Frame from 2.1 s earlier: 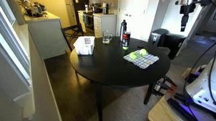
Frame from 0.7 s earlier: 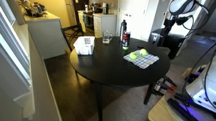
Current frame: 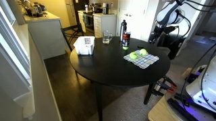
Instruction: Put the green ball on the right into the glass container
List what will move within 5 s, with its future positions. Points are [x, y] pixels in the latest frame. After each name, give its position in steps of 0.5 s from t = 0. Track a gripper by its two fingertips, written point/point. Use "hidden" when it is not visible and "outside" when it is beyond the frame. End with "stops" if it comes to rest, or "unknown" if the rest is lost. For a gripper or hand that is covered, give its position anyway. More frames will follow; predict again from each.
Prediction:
gripper: [155, 41]/[150, 44] [154, 42]/[149, 44] [149, 44]/[144, 46] [146, 48]/[141, 49] [144, 48]/[140, 49] [145, 50]/[140, 50] [146, 50]/[142, 50] [148, 49]/[144, 50] [147, 50]/[144, 51] [146, 51]/[143, 52] [145, 52]/[142, 53]

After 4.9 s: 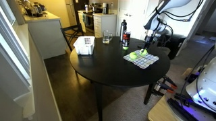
green tennis ball: [143, 52] [140, 47] [136, 41] [133, 35] [132, 31] [132, 29] [132, 28] [128, 29] [127, 30] hidden hidden
gripper: [145, 52]/[142, 53] [142, 48]/[139, 48] [138, 41]/[136, 41] [135, 36]/[133, 36] [133, 31]/[131, 31] [133, 29]/[131, 30] [133, 27]/[131, 28] [130, 29]/[128, 30] [128, 30]/[126, 30] stops

